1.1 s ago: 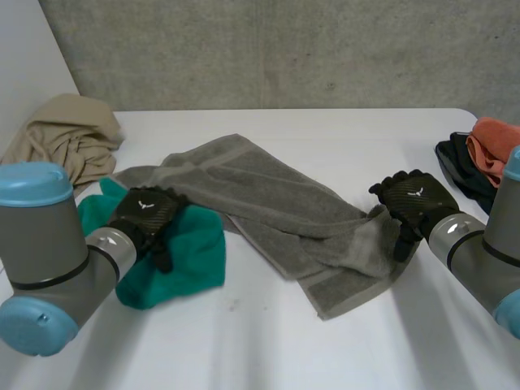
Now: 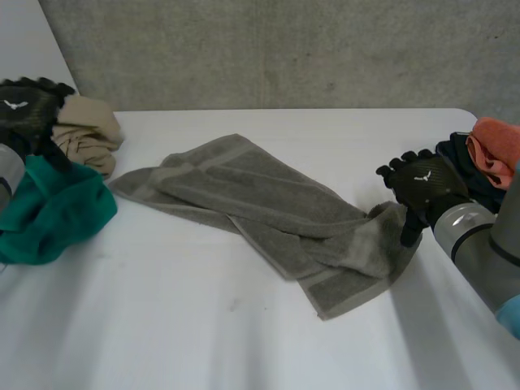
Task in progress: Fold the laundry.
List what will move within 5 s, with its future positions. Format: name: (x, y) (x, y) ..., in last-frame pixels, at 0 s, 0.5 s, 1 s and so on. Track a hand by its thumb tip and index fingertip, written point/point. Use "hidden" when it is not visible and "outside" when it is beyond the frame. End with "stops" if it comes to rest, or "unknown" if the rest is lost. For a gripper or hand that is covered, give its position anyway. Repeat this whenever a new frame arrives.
gray towel: (276, 218) (276, 218) (269, 205) (266, 198) (262, 199) (255, 201) (256, 208) (227, 171) (194, 137) (194, 171) (176, 182)
left robot hand: (67, 169)/(72, 90) (116, 232)/(125, 146) (141, 239)/(152, 159) (153, 243)/(161, 169) (170, 262)/(168, 192) (167, 245)/(160, 203) (125, 185)/(122, 176) (108, 98)/(111, 89) (103, 32)/(109, 20) (134, 85)/(146, 57) (107, 71)/(119, 43)
right robot hand: (406, 243)/(379, 171) (320, 271)/(308, 218) (300, 225)/(289, 190) (300, 181)/(287, 156) (284, 157)/(269, 127) (287, 122)/(275, 89) (356, 120)/(346, 96) (398, 90)/(388, 75) (394, 59)/(381, 23) (321, 169)/(297, 111) (308, 146)/(293, 119)

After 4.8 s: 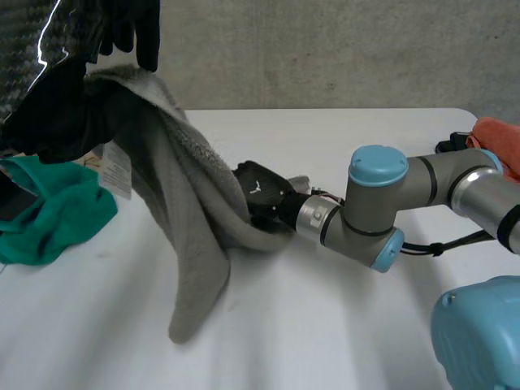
gray towel: (185, 195) (162, 163) (176, 181) (244, 151) (276, 212) (277, 229) (275, 231) (248, 132) (219, 118) (266, 209) (269, 201)
left robot hand: (130, 99)/(148, 67) (71, 28)/(75, 7) (97, 70)/(102, 44) (123, 110)/(125, 88) (135, 144)/(136, 128) (122, 162)/(123, 147) (108, 180)/(112, 163) (85, 65)/(85, 50) (95, 89)/(95, 77) (114, 240)/(124, 223) (107, 236)/(130, 213)
right robot hand: (255, 223)/(236, 191) (388, 31)/(379, 12) (296, 204)/(274, 181) (339, 161)/(321, 142) (367, 196)/(340, 142) (371, 220)/(349, 167) (359, 240)/(350, 205) (413, 53)/(406, 32) (409, 88)/(396, 61) (435, 200)/(418, 182) (452, 223)/(422, 203)

